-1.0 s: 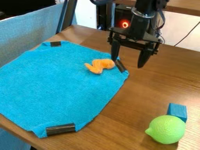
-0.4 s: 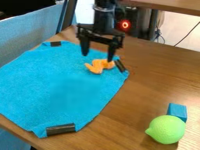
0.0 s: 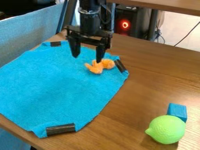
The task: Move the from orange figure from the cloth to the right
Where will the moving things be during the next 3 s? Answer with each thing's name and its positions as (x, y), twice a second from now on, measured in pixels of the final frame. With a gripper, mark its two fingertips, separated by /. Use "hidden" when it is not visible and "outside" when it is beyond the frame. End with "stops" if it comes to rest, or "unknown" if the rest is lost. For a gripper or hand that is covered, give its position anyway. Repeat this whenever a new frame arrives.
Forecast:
orange toy chicken wing: (100, 66) (100, 65) (105, 62) (116, 58) (127, 54) (152, 64) (177, 74)
black robot gripper: (75, 58)/(98, 63) (88, 66)/(109, 71) (94, 63)/(116, 68) (104, 60)/(127, 65) (115, 57)/(137, 62) (140, 65)/(163, 70) (165, 73)/(189, 79)

